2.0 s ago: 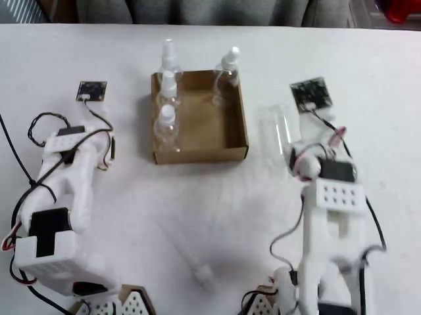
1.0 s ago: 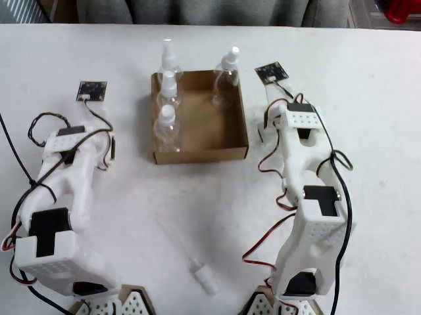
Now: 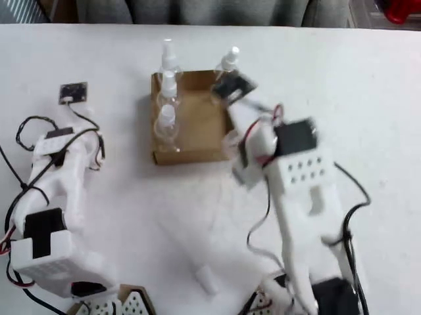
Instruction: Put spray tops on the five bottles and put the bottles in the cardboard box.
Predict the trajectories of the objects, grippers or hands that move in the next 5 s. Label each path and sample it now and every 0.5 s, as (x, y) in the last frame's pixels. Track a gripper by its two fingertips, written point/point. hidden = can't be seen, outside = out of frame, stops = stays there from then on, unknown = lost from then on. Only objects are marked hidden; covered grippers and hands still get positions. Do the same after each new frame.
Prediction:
clear plastic bottle: (253, 159) (209, 183) (165, 207) (156, 208) (155, 204) stops
left gripper: (86, 138)/(95, 138) (61, 144)/(70, 143) (36, 151)/(45, 147) (32, 152)/(39, 148) stops
right gripper: (239, 175)/(264, 157) (202, 200)/(222, 180) (164, 226)/(180, 202) (165, 237)/(179, 212) (175, 244)/(190, 220) (187, 264)/(198, 242) (192, 278)/(202, 261) (214, 267)/(224, 254) (265, 229)/(270, 217) (314, 211)/(315, 199) (331, 216)/(332, 203)

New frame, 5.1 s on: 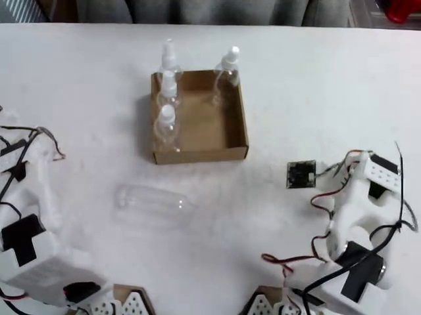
white spray top with tube: hidden (320, 206) (316, 204) (313, 202) (311, 201) (311, 201) (322, 202) (331, 205) (330, 203) (327, 206) (327, 206)
left gripper: (33, 151)/(41, 147) (35, 150)/(43, 146) (42, 148)/(50, 145) (50, 146)/(58, 143) (53, 146)/(61, 142) stops
right gripper: (332, 217)/(334, 203) (337, 215)/(352, 200) (328, 216)/(343, 207) (318, 217)/(335, 213) (319, 216)/(335, 216) (327, 213)/(342, 217) (340, 199)/(353, 206) (350, 175)/(362, 182) (351, 168)/(364, 175) (341, 177)/(358, 188) (330, 182)/(351, 198)

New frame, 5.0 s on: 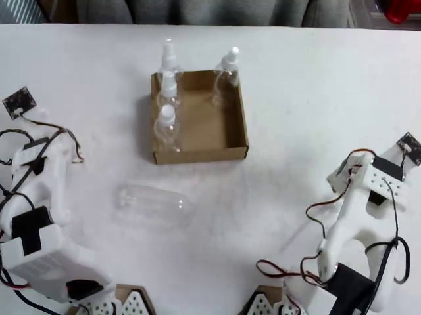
white spray top with tube: (327, 206) (327, 206) (326, 205) (323, 203) (320, 200) (317, 198) (318, 196) stops
left gripper: (55, 148)/(63, 144) (55, 148)/(63, 144) (55, 148)/(63, 144) (55, 148)/(63, 144) (55, 148)/(63, 144) (55, 148)/(63, 144) (56, 147)/(64, 144) (57, 147)/(65, 144) (59, 143)/(68, 142) (77, 145)/(85, 150) (112, 163)/(116, 184)
right gripper: (330, 182)/(351, 198) (330, 181)/(351, 198) (327, 184)/(348, 200) (325, 183)/(344, 198) (323, 182)/(340, 195) (320, 180)/(335, 193) (320, 180)/(333, 191) stops

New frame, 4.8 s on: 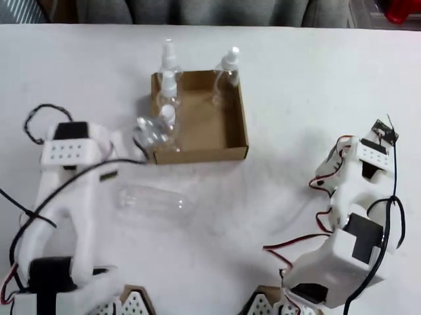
clear plastic bottle: (156, 201) (156, 201) (156, 201) (158, 201) (159, 201) (157, 200) (159, 201) (163, 193) (178, 178) (209, 163) (225, 164)
white spray top with tube: (319, 194) (319, 194) (319, 194) (319, 194) (319, 194) (319, 194) (319, 194) (319, 194) (319, 194) (319, 194) (322, 185)
left gripper: (99, 154)/(105, 168) (133, 175)/(133, 207) (149, 181)/(148, 215) (159, 184)/(162, 219) (162, 186)/(169, 223) (162, 185)/(169, 217) (162, 187)/(166, 218) (169, 177)/(182, 204) (184, 161)/(206, 183) (210, 145)/(239, 166) (224, 146)/(255, 168)
right gripper: (320, 180)/(332, 190) (320, 180)/(332, 190) (320, 180)/(332, 190) (320, 180)/(332, 190) (320, 180)/(332, 190) (320, 180)/(332, 190) (320, 180)/(332, 190) (320, 180)/(332, 190) (320, 180)/(332, 190) (320, 180)/(332, 190) (324, 170)/(336, 180)

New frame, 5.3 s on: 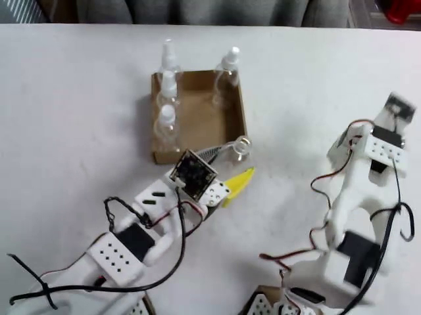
clear plastic bottle: (225, 164) (216, 156) (224, 169) (224, 173) (224, 174) (224, 175) (223, 175) stops
white spray top with tube: (326, 172) (342, 86) (343, 49) (307, 82) (290, 94) (274, 106) (263, 116) (253, 127) (246, 143) (242, 152) (239, 156)
left gripper: (222, 147)/(254, 167) (208, 142)/(244, 158) (217, 154)/(251, 172) (218, 158)/(252, 176) (218, 159)/(251, 177) (218, 160)/(251, 179) (218, 160)/(250, 179) (218, 160)/(249, 180) stops
right gripper: (330, 156)/(343, 165) (340, 70)/(363, 78) (339, 27)/(370, 36) (302, 62)/(330, 69) (284, 75)/(312, 80) (268, 88)/(294, 91) (257, 100)/(282, 103) (246, 112)/(269, 114) (241, 130)/(263, 131) (237, 138)/(260, 140) (239, 145)/(272, 143)

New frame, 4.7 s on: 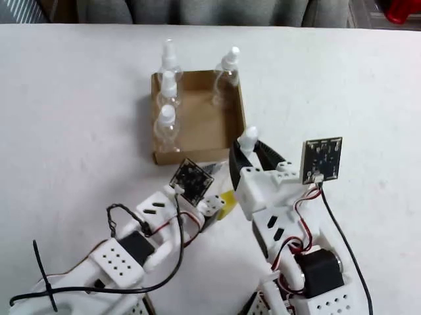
clear plastic bottle: (221, 179) (223, 177) (224, 176) (224, 176) (224, 176) (224, 176) (215, 165) (212, 142) (219, 117) (229, 103) (231, 105)
white spray top with tube: (239, 154) (239, 157) (238, 159) (238, 159) (237, 159) (238, 158) (225, 146) (217, 118) (223, 90) (234, 75) (235, 77)
left gripper: (217, 163)/(247, 184) (217, 161)/(249, 182) (218, 160)/(250, 180) (218, 160)/(250, 180) (217, 159)/(250, 179) (217, 160)/(250, 180) (206, 152)/(240, 167) (199, 130)/(237, 140) (204, 103)/(247, 112) (214, 90)/(257, 99) (216, 91)/(259, 101)
right gripper: (235, 140)/(257, 141) (242, 148)/(281, 144) (252, 155)/(288, 150) (274, 148)/(287, 147) (279, 136)/(287, 138) (262, 143)/(269, 144) (269, 161)/(276, 162) (251, 176)/(258, 175) (222, 174)/(230, 170) (211, 164)/(219, 158) (213, 160)/(227, 154)

